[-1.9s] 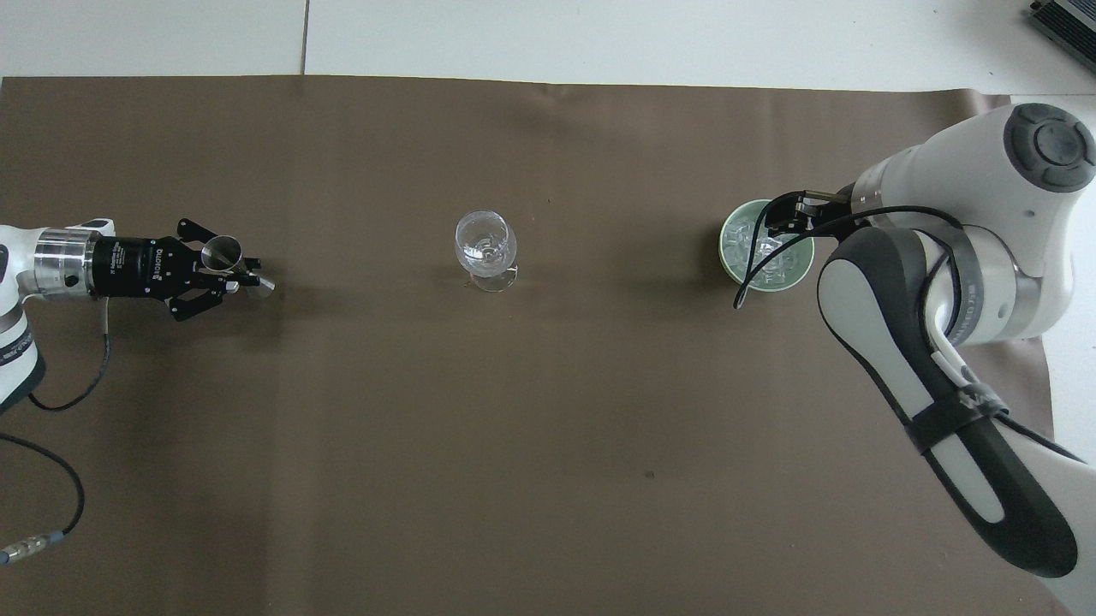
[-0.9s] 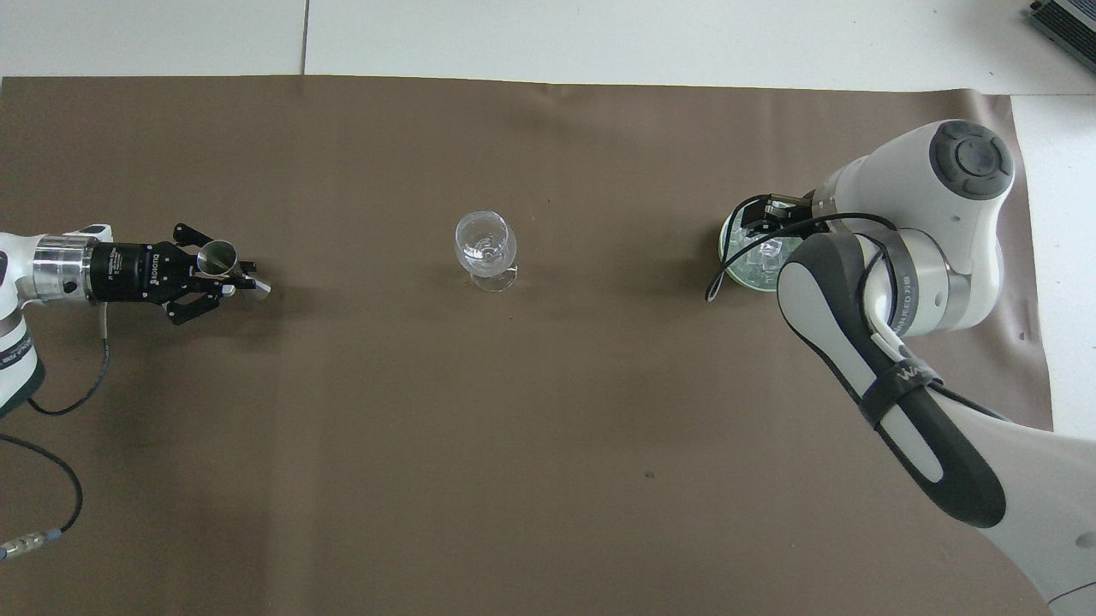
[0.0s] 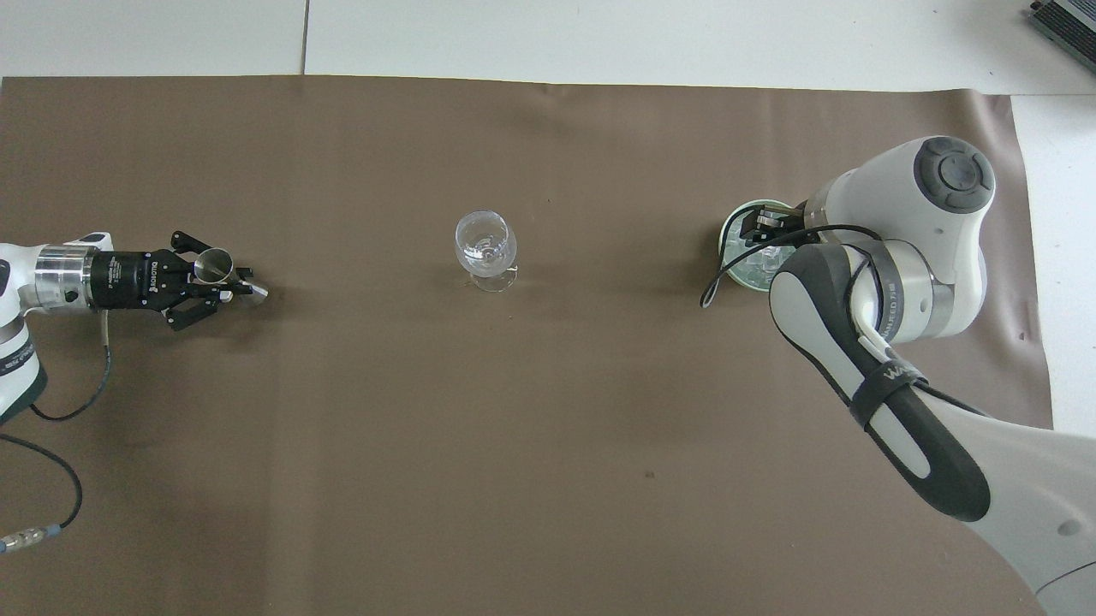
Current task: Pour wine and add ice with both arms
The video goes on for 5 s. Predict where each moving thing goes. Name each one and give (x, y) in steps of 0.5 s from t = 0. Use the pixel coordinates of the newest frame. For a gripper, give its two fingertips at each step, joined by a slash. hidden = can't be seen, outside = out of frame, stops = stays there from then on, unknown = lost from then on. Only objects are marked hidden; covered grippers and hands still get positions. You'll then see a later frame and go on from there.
robot's left gripper: (250, 273)/(250, 286) (253, 276)/(252, 290) (253, 277)/(253, 291) (253, 277)/(253, 292) (253, 275)/(252, 297) (247, 262)/(245, 313) (242, 264)/(237, 324) (215, 260)/(206, 321) (183, 256)/(171, 318) (146, 239)/(131, 302) (119, 224)/(99, 286)
robot's right gripper: (796, 250)/(748, 239) (792, 251)/(750, 240) (788, 250)/(753, 241) (785, 250)/(756, 242) (785, 249)/(759, 242) (783, 248)/(762, 243) (781, 247)/(764, 243) (780, 234)/(763, 230) (730, 195)/(711, 193) (632, 219)/(612, 220) (564, 241)/(543, 245)

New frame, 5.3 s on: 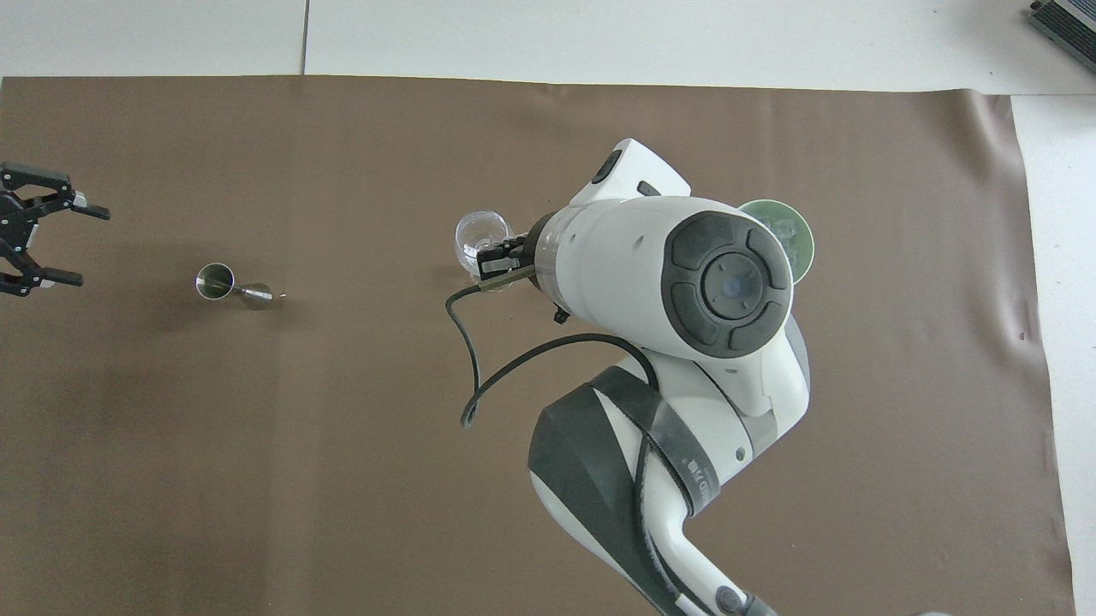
robot's left gripper: (104, 217)/(79, 277) (77, 212)/(43, 270) (75, 202)/(25, 254) (89, 199)/(21, 240) (101, 201)/(21, 225) (125, 206)/(36, 219) (156, 238)/(68, 247) (140, 246)/(47, 256) (128, 249)/(33, 259) (132, 264)/(35, 265) (130, 264)/(33, 265)
robot's right gripper: (534, 243)/(512, 248) (508, 234)/(486, 239) (492, 231)/(470, 236) (489, 228)/(468, 233) stops

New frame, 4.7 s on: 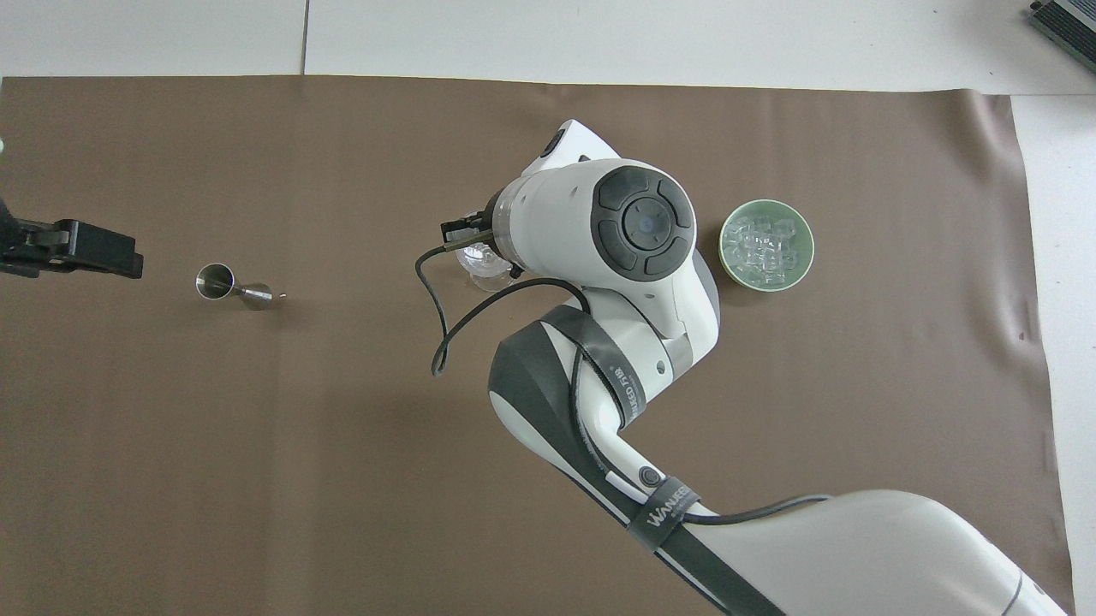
robot's right gripper: (492, 221)/(472, 225) (492, 221)/(472, 225) (493, 221)/(471, 225) (499, 224)/(477, 229) (541, 220)/(517, 224) (631, 217)/(603, 222) (771, 209)/(713, 211) (886, 220)/(798, 215) (1014, 271)/(915, 259) (1053, 280)/(952, 267) (1063, 285)/(960, 271)

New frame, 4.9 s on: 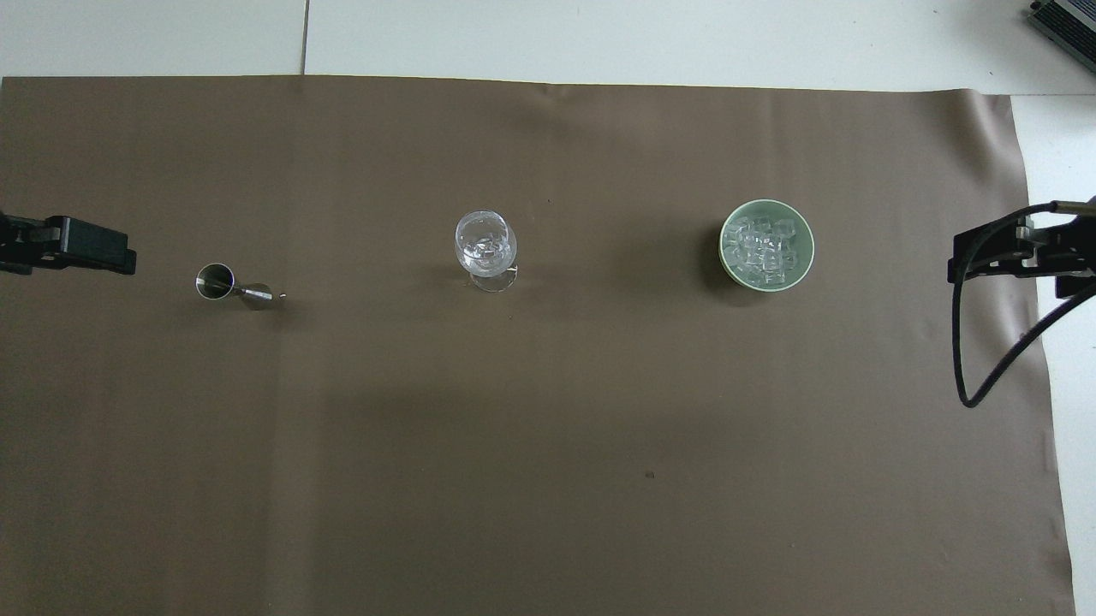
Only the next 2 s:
robot's right gripper: (1058, 285)/(956, 271) (1070, 299)/(966, 284) (1093, 342)/(986, 331) outside/(992, 341) outside/(994, 336)

